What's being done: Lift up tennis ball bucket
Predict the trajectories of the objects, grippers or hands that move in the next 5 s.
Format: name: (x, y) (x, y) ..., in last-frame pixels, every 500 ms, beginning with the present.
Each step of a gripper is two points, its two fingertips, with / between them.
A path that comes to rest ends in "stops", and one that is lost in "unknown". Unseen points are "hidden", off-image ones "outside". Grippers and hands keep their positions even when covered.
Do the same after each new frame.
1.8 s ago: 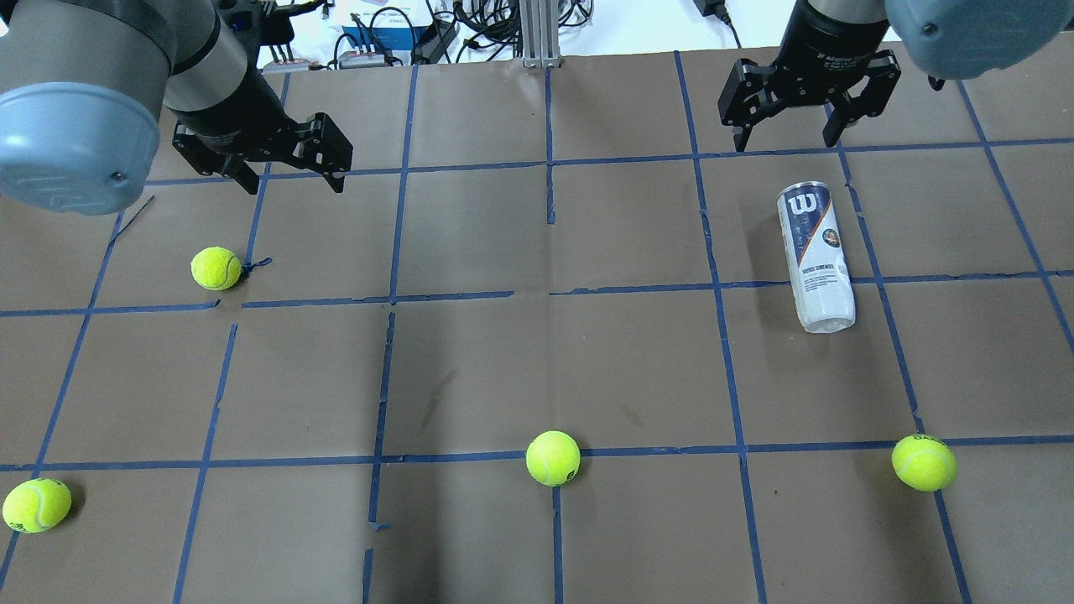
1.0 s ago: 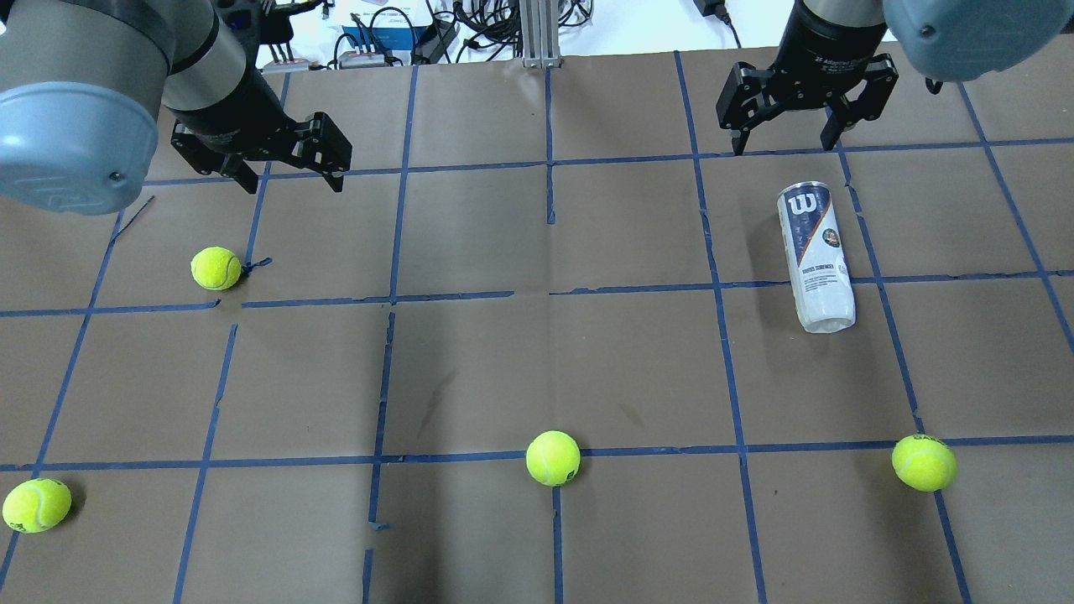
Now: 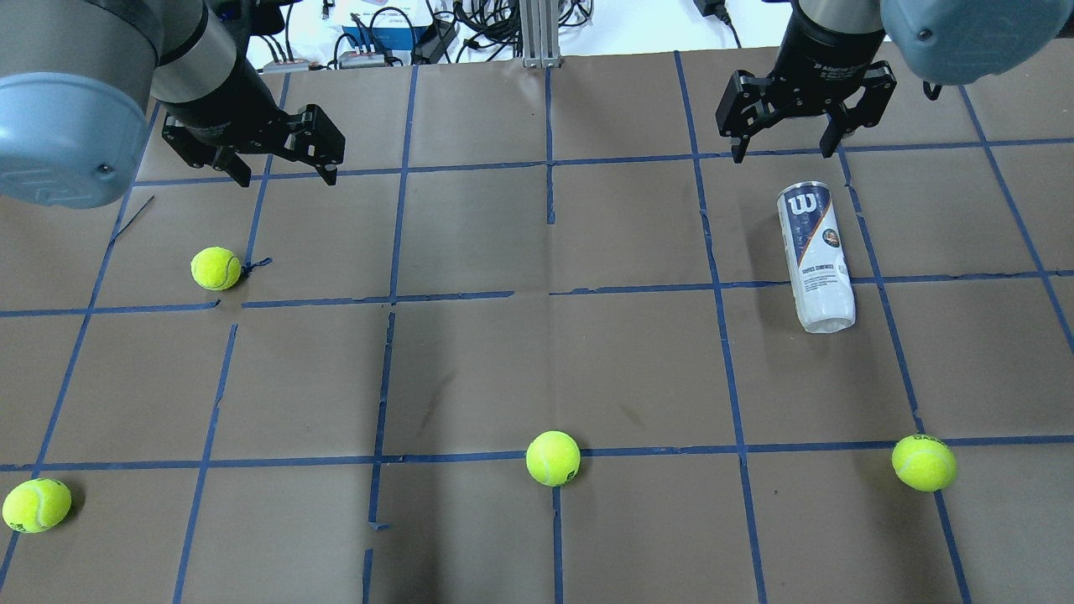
white and navy tennis ball can: (816, 257) (816, 257) (816, 257) (816, 257) (816, 257) (799, 248) (749, 220) (699, 193) (592, 180) (563, 190) (562, 199)
robot's right gripper: (741, 156)/(822, 151) (758, 177)/(836, 174) (776, 204)/(845, 202) (794, 221)/(859, 222) (788, 237)/(849, 237) (784, 251)/(836, 253) (787, 229)/(820, 228) (666, 189)/(694, 173) (574, 189)/(587, 159) (558, 204)/(565, 171) (558, 214)/(566, 168)

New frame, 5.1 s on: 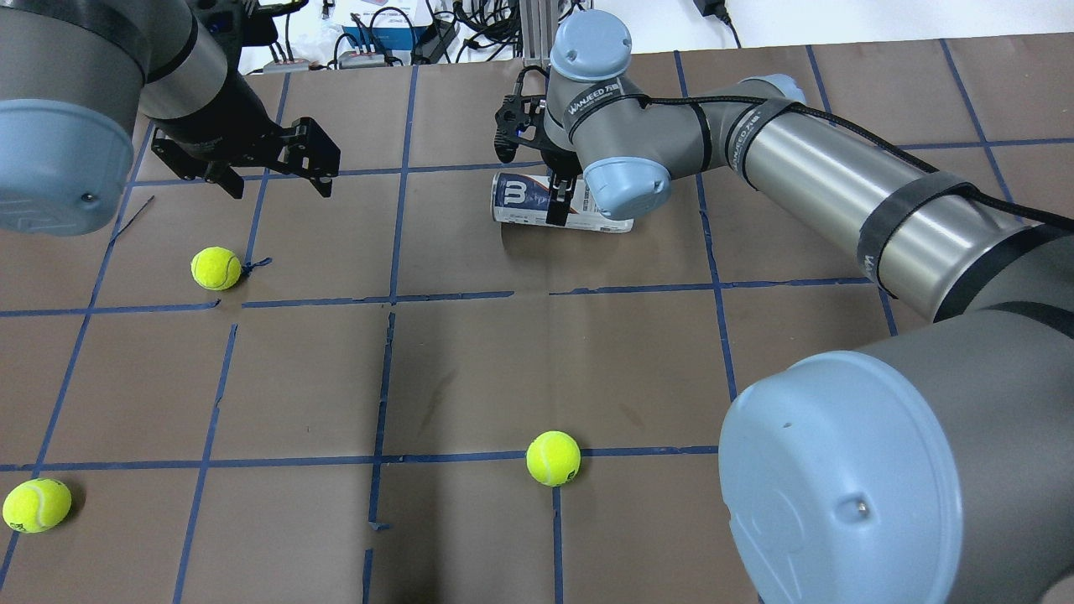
white and navy tennis ball can: (562, 203) (566, 208) (566, 208) (566, 208) (566, 208) (566, 208) (566, 208) (566, 208) (566, 208) (567, 206) (540, 173)
robot's left gripper: (245, 191)/(325, 189) (244, 190)/(324, 189) (244, 191)/(324, 189) (260, 170)/(334, 175) (310, 99)/(372, 99) (405, 103)/(449, 83) (459, 142)/(489, 109) (474, 182)/(502, 153) (504, 208)/(532, 182) (518, 200)/(533, 185) (512, 145)/(514, 143)
robot's right gripper: (558, 216)/(567, 165) (555, 196)/(566, 143) (585, 124)/(622, 73) (679, 98)/(745, 66) (738, 115)/(820, 95) (735, 133)/(817, 121) stops

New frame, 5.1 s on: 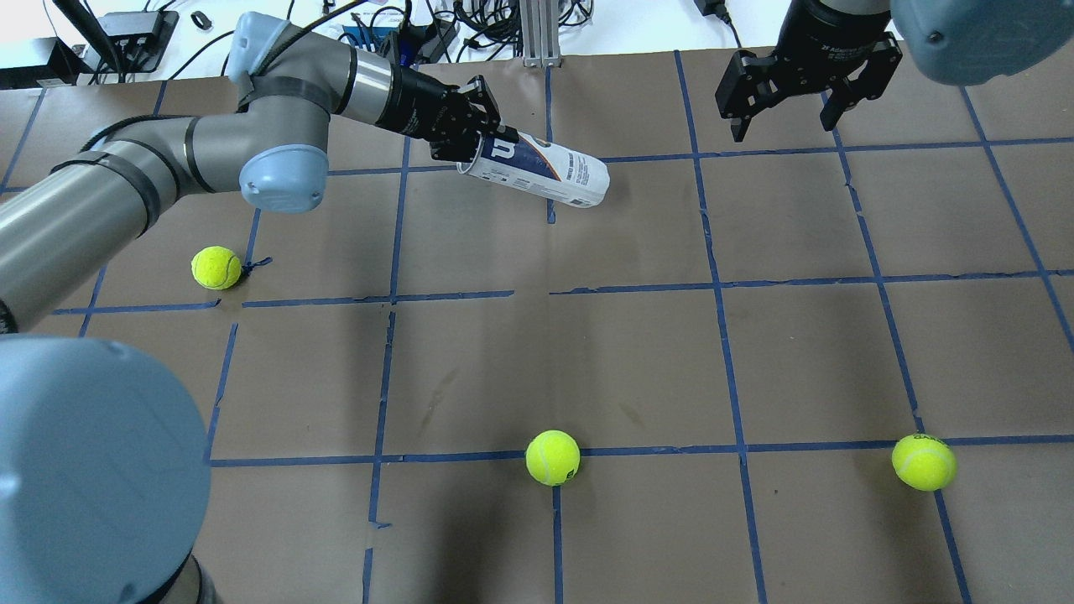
white and navy tennis ball can: (534, 166) (478, 162) (396, 136) (385, 139) (385, 146) (413, 139) (448, 155) (465, 173) stops
robot's left gripper: (503, 137)/(505, 135) (466, 130)/(470, 128) (411, 99)/(415, 99) (387, 114)/(392, 114) (403, 123)/(408, 124) (429, 122)/(433, 123) (466, 138)/(470, 139) (478, 155)/(484, 156) (466, 145)/(496, 151) (421, 128)/(490, 140) (331, 165)/(408, 172)

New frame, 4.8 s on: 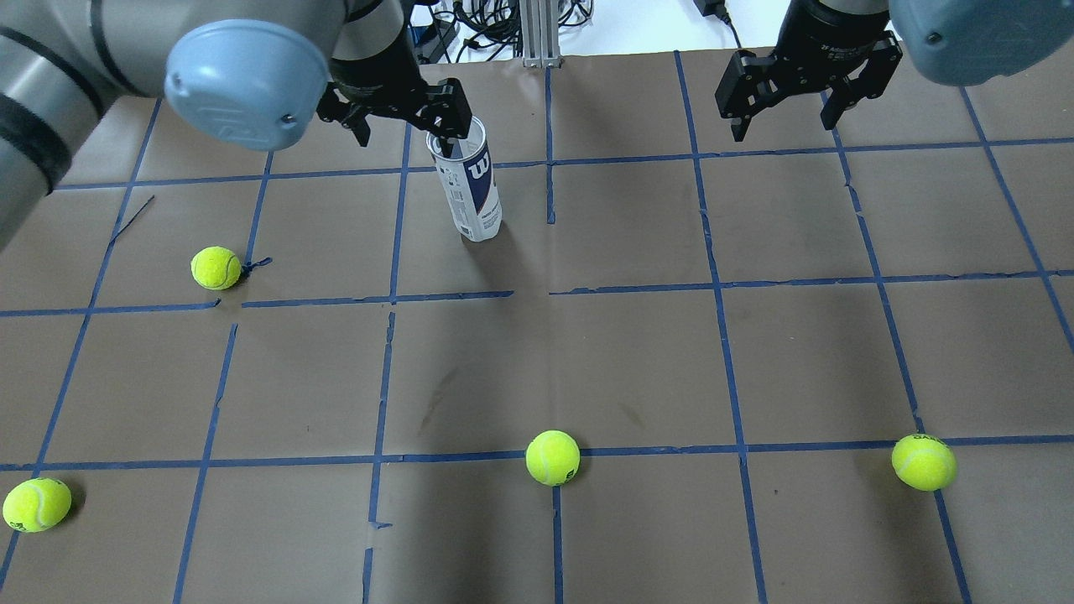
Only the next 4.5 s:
robot's left gripper: (373, 140)/(448, 150) (267, 203)/(348, 206) (226, 210)/(309, 212) (219, 215)/(305, 212) (214, 201)/(300, 193) stops

